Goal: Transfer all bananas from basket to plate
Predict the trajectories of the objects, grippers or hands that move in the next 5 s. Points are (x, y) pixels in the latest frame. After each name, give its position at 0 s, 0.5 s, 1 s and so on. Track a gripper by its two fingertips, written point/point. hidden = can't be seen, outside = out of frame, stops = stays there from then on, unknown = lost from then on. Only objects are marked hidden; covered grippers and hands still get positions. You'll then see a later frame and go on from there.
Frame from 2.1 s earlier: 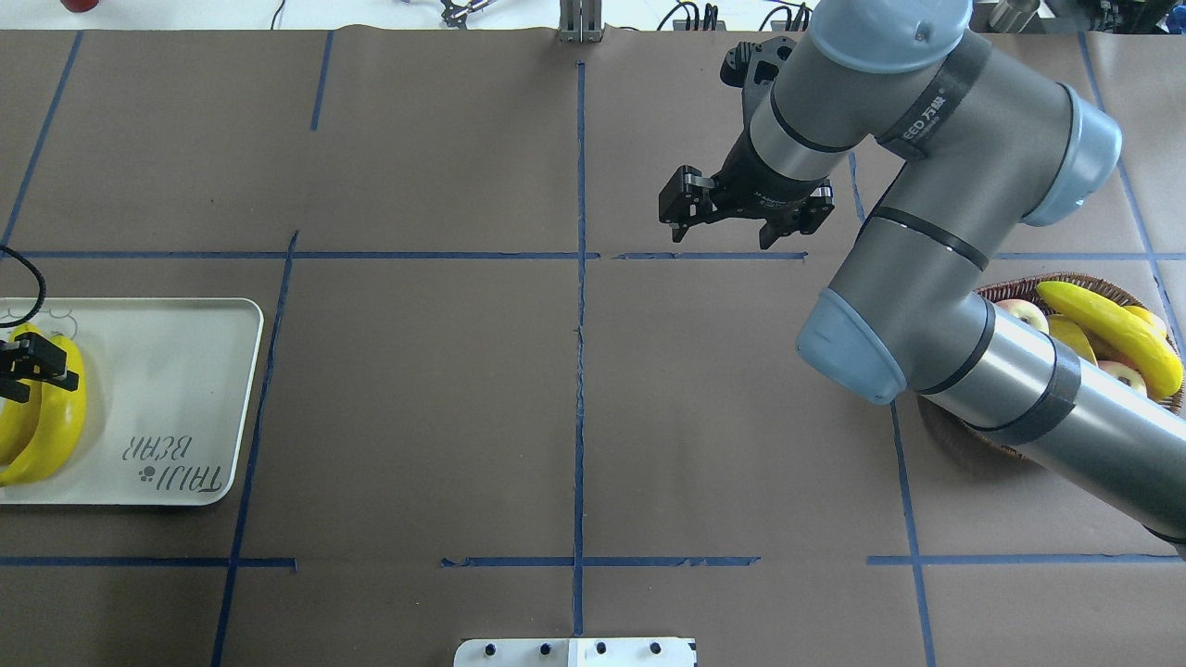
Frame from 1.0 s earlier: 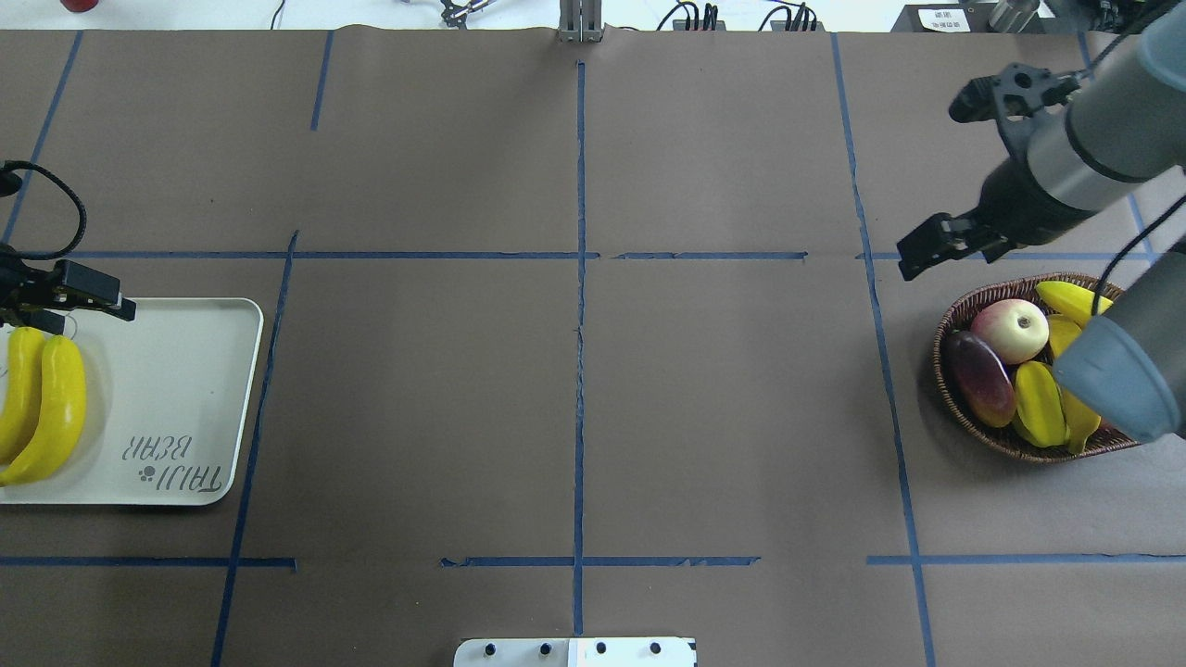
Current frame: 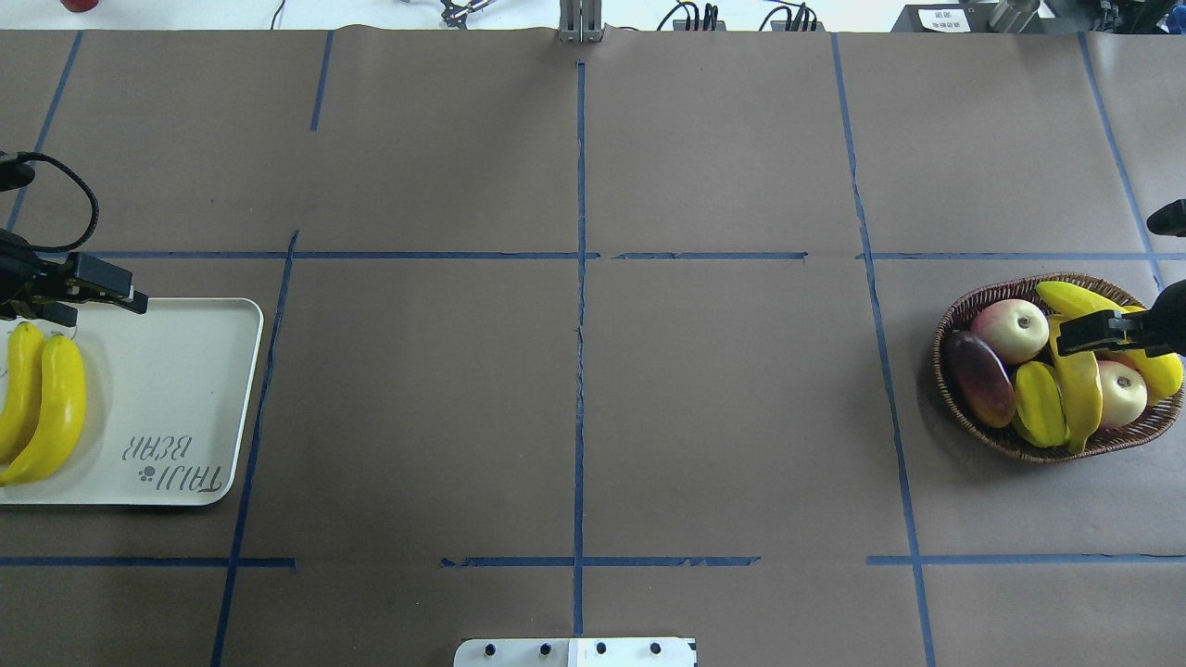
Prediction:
darker yellow banana: (1079, 382) (1079, 382) (1079, 382) (1079, 381) (1079, 376) (1083, 364) (1064, 333) (995, 297) (823, 269) (706, 264) (617, 266)
robot's left gripper: (78, 318)/(144, 307) (79, 318)/(144, 306) (79, 318)/(145, 306) (79, 318)/(145, 306) (79, 318)/(145, 306) (79, 318)/(145, 306) (82, 316)/(148, 304) (90, 310)/(155, 298) (131, 283)/(195, 259) (218, 248)/(278, 204) (315, 253)/(373, 198)
robot's right gripper: (1062, 347)/(1142, 347) (1056, 373)/(1135, 368) (1057, 393)/(1128, 386) (1056, 398)/(1112, 391) (1065, 398)/(1101, 394) (1070, 387)/(1106, 383) (1102, 360)/(1142, 355) (977, 305)/(1013, 302) (807, 274)/(841, 279) (691, 267)/(721, 277) (602, 267)/(630, 279)

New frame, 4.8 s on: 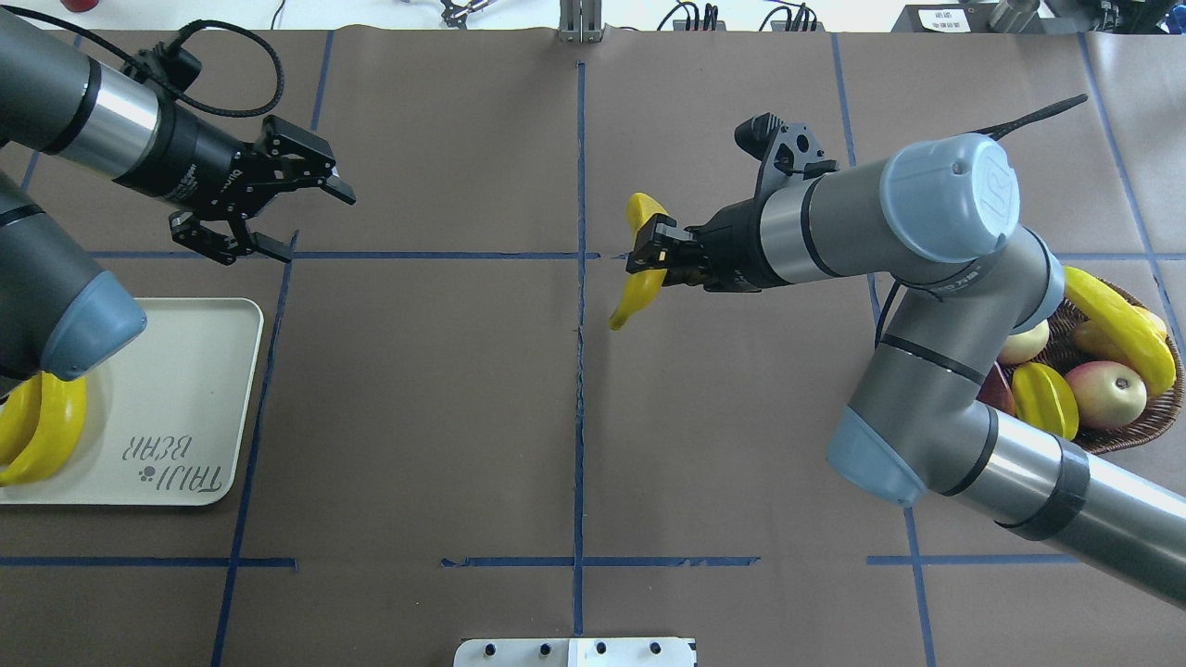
darker yellow banana: (641, 259) (571, 282) (536, 319) (530, 323) (524, 327) (519, 330) (519, 333) (519, 333) (513, 332) (495, 326) (426, 321)
robot's left gripper: (291, 253)/(350, 200) (358, 238)/(415, 180) (423, 255)/(480, 199) (457, 278)/(515, 225) (486, 300)/(544, 250) (505, 302)/(555, 260) (508, 301)/(554, 263) (520, 293)/(544, 273) (520, 290)/(543, 272) (511, 281)/(534, 263) (434, 276)/(454, 258)
robot's right gripper: (629, 264)/(658, 276) (557, 289)/(585, 303) (523, 328)/(552, 341) (515, 335)/(544, 347) (511, 334)/(539, 346) (503, 338)/(533, 350) (502, 341)/(532, 353) (503, 342)/(532, 354) (499, 338)/(536, 355) (504, 313)/(570, 345) (564, 306)/(633, 333)

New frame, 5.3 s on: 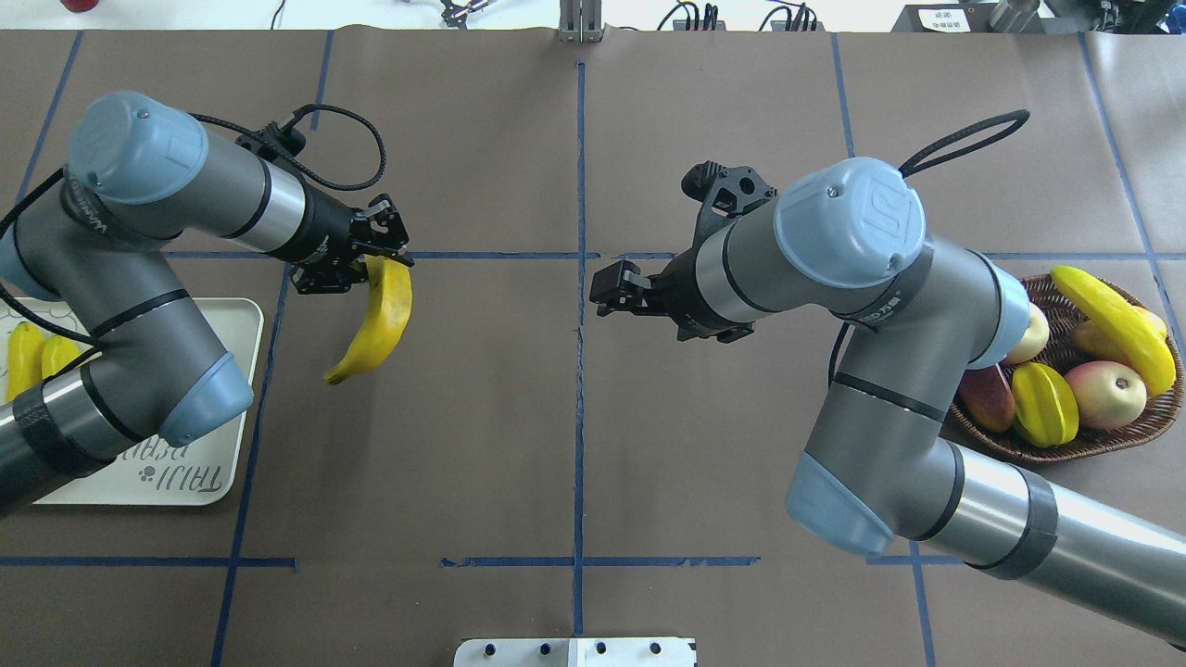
darker yellow banana: (378, 321) (275, 340) (175, 371) (100, 389) (90, 386) (83, 384) (94, 389) (104, 394) stops
robot's left gripper: (390, 278)/(411, 261) (296, 297)/(319, 286) (192, 329)/(218, 323) (118, 347)/(145, 342) (90, 334)/(118, 324) (86, 333)/(113, 322) (85, 345)/(112, 335) (83, 355)/(123, 340) (76, 360)/(134, 341) (55, 358)/(134, 341) (97, 326)/(181, 318)
robot's right gripper: (602, 308)/(675, 331) (688, 302)/(769, 313) (741, 291)/(826, 293) (742, 290)/(827, 291) (741, 290)/(826, 292) (740, 290)/(825, 292) (739, 291)/(824, 292) (739, 291)/(824, 292) (739, 287)/(824, 289) (758, 263)/(844, 267) (827, 254)/(912, 246)

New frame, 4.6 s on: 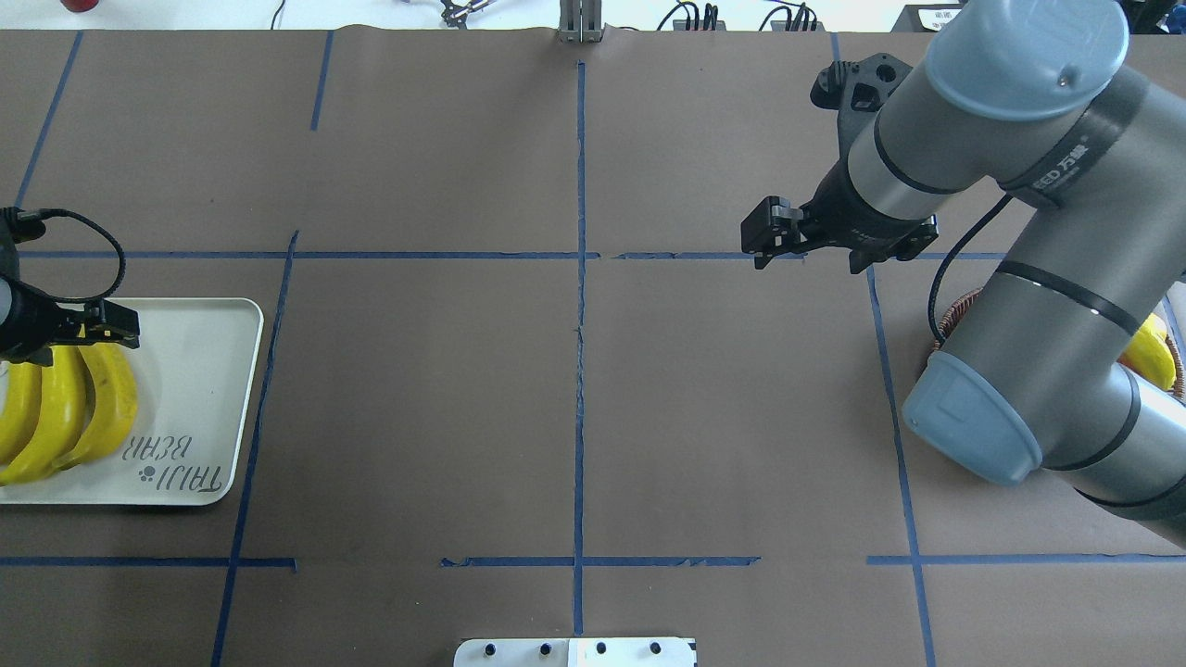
long bright yellow banana: (1119, 326) (1119, 326) (1119, 326) (1119, 326) (1119, 326) (1119, 326) (1119, 326) (1122, 325) (1125, 324) (1125, 318) (1099, 294)
robot's left gripper: (54, 356)/(134, 340) (107, 322)/(191, 314) (154, 317)/(235, 312) (157, 319)/(237, 314) stops
robot's right gripper: (763, 261)/(849, 265) (838, 253)/(923, 244) (1015, 265)/(1093, 238) (1103, 302)/(1172, 268) (1138, 323)/outside (1129, 330)/outside (1114, 340)/(1175, 304) (1112, 343)/(1153, 318) (1117, 344)/(1146, 325) (1115, 339)/(1140, 324) (1122, 318)/(1149, 303)

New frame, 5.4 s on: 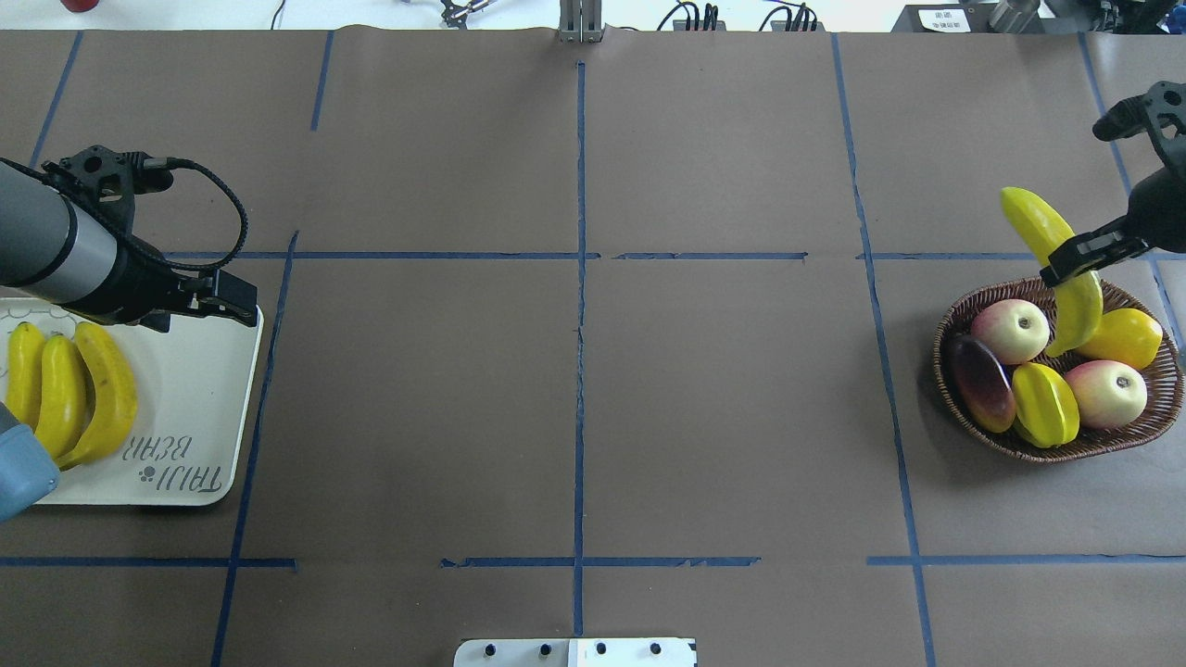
long bright yellow banana: (1064, 265) (916, 257) (796, 266) (687, 280) (615, 311) (569, 338) (546, 357) (532, 371) (527, 374) stops
robot's left gripper: (172, 322)/(252, 318) (205, 310)/(284, 300) (251, 286)/(330, 269) (308, 258)/(384, 237) (371, 239)/(436, 198) (429, 266)/(494, 223) (477, 312)/(543, 273) (495, 331)/(561, 294) (507, 333)/(564, 302) (515, 331)/(561, 306) (519, 329)/(563, 305)
robot's right gripper: (1044, 279)/(1072, 270) (896, 260)/(926, 258) (776, 264)/(803, 267) (673, 280)/(699, 285) (601, 313)/(627, 320) (548, 343)/(574, 351) (531, 359)/(558, 367) (518, 362)/(546, 370) (514, 366)/(541, 373) stops

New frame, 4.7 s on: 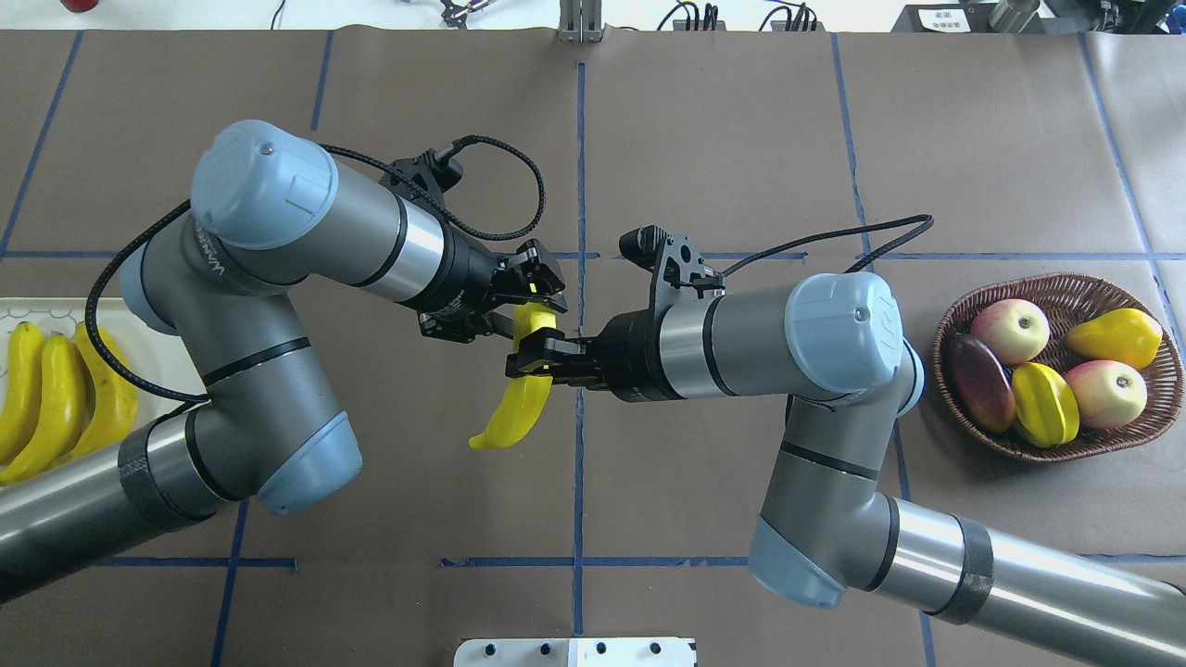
long bright yellow banana: (523, 376) (523, 376) (523, 376) (523, 376) (523, 376) (515, 368) (457, 361) (364, 358) (272, 355) (211, 373) (178, 391)
robot's left gripper: (516, 330)/(561, 306) (520, 329)/(563, 305) (523, 328)/(561, 307) (528, 326)/(557, 310) (526, 326)/(555, 310) (522, 321)/(549, 305) (470, 297)/(496, 280) (367, 285)/(392, 267) (267, 295)/(296, 282) (184, 334)/(216, 321) (168, 341)/(197, 325)
robot's right gripper: (510, 366)/(537, 373) (509, 367)/(536, 374) (509, 367)/(536, 374) (509, 367)/(537, 374) (506, 363)/(543, 374) (505, 352)/(570, 371) (560, 316)/(627, 337) (625, 300)/(695, 316) (703, 288)/(778, 292) (754, 287)/(831, 282) (759, 290)/(837, 284)

